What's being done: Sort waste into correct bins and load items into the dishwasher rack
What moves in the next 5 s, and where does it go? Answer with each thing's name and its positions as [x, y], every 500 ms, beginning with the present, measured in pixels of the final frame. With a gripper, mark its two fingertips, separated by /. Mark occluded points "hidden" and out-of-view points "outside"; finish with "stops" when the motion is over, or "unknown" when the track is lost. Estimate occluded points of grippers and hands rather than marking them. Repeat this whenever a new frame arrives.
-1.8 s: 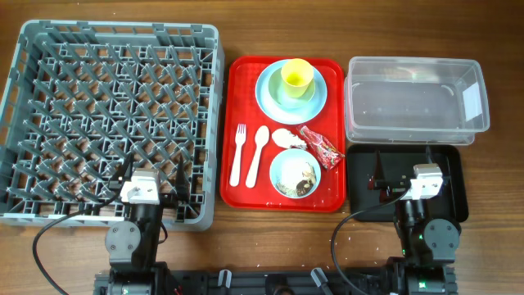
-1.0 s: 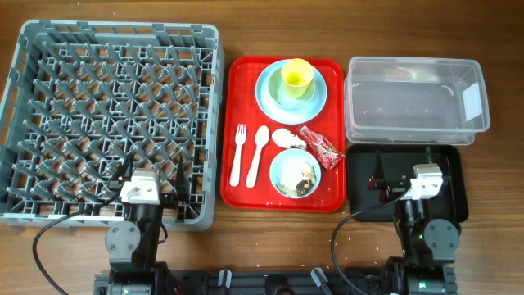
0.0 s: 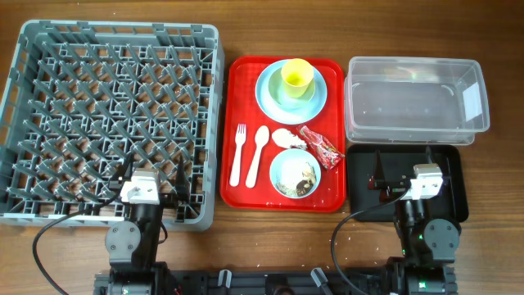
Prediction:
robot's left gripper: [133, 154]/[179, 157] [132, 155]/[178, 157] [153, 152]/[195, 161] [157, 133]/[199, 146] [224, 135]/[224, 135] [231, 148]/[235, 148] [240, 147]/[241, 147] [240, 152]/[244, 153] [240, 150]/[244, 150] [243, 146]/[248, 146] [229, 156]/[237, 157]

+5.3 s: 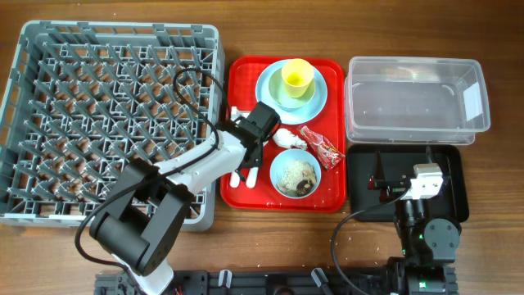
white plastic fork: [238, 156] [241, 157] hidden hidden [205, 140] hidden [205, 140] hidden hidden [205, 140] [205, 140]
robot's left gripper: [235, 156]/[242, 156] [240, 155]/[241, 155] [238, 134]/[239, 134] [182, 117]/[183, 117] [198, 128]/[205, 128] [220, 124]/[229, 125] [256, 154]/[264, 154] [262, 150]/[263, 150] [190, 117]/[190, 117] [190, 128]/[190, 128] [190, 129]/[196, 130]

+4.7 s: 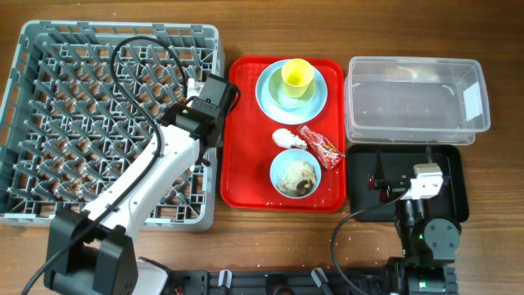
yellow cup: [297, 77] [297, 77] [297, 77] [297, 77] [297, 77] [298, 76] [294, 82] [282, 98] hidden hidden hidden
pale green bowl: [292, 88] [292, 88] [292, 88] [292, 88] [292, 88] [293, 87] [289, 93] [278, 109] [274, 115] stops
light blue plate: [291, 92] [291, 92] [291, 92] [291, 92] [291, 92] [293, 91] [288, 97] [273, 115] [267, 122] stops
crumpled white napkin: [288, 139] [288, 139] [288, 139] [288, 139] [288, 139] [288, 139] [284, 144] [274, 157] [270, 161] stops
red candy wrapper: [322, 147] [322, 147] [322, 147] [322, 147] [322, 147] [322, 147] [322, 151] [322, 159] stops
robot's left gripper: [193, 129]/[193, 129] [188, 129]/[195, 130] [215, 137]/[255, 140] [277, 77]/[277, 77] [274, 107]/[275, 107] [271, 115]/[271, 115] [273, 106]/[274, 106] [255, 140]/[255, 140] [254, 89]/[265, 88] [292, 97]/[302, 99] [290, 106]/[296, 107]

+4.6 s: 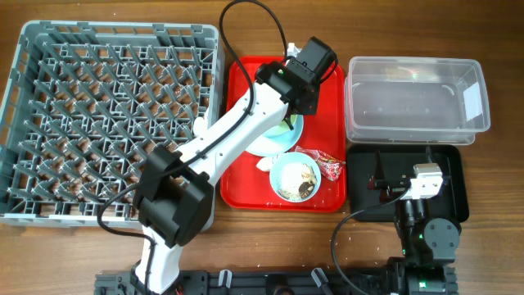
yellow cup: hidden hidden hidden hidden hidden [201, 75] [196, 84] [192, 90] stops
robot's left gripper: [292, 98]/[301, 99] [289, 106]/[294, 108] [287, 110]/[287, 110] [217, 50]/[217, 50] [205, 51]/[205, 51] [186, 76]/[187, 70] [154, 86]/[171, 60] [208, 77]/[208, 77] [191, 83]/[192, 83] [166, 77]/[166, 77] [226, 70]/[226, 70]

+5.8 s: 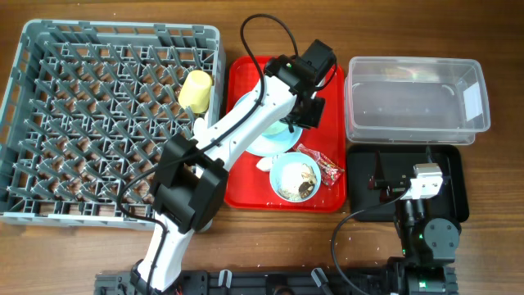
pale green bowl: [269, 112] [269, 112] [269, 112] [269, 112] [239, 111] [209, 110] [194, 112] [190, 117] [197, 123] [189, 132] [184, 136]
robot's left gripper: [301, 120]/[308, 122] [292, 112]/[299, 114] [291, 115]/[298, 117] [287, 118]/[293, 120] [286, 124]/[287, 124] [235, 80]/[235, 80] [179, 116]/[179, 116] [167, 105]/[166, 104] [190, 112]/[190, 112] [185, 123]/[185, 123] [144, 115]/[153, 102]

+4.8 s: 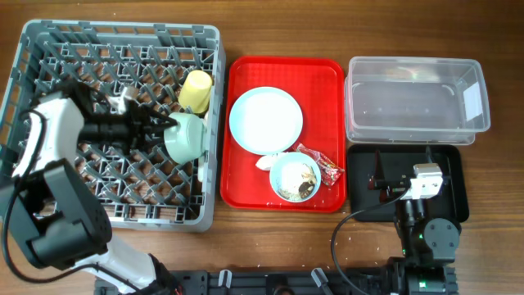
pale green bowl: [185, 137] [182, 134] [180, 139] [180, 143] stops
light blue plate: [265, 120] [265, 120] [265, 120] [265, 120] [265, 120] [265, 120] [265, 120] [267, 120] [274, 120] [278, 119] [278, 118]
robot's left gripper: [174, 134]/[178, 125] [177, 119]/[178, 119] [176, 139]/[177, 139] [177, 126]/[177, 126] [167, 129]/[167, 129] [229, 138]/[234, 137] [263, 125]/[263, 125] [297, 114]/[297, 114] [312, 122]/[312, 122] [245, 100]/[252, 99] [238, 120]/[252, 121]

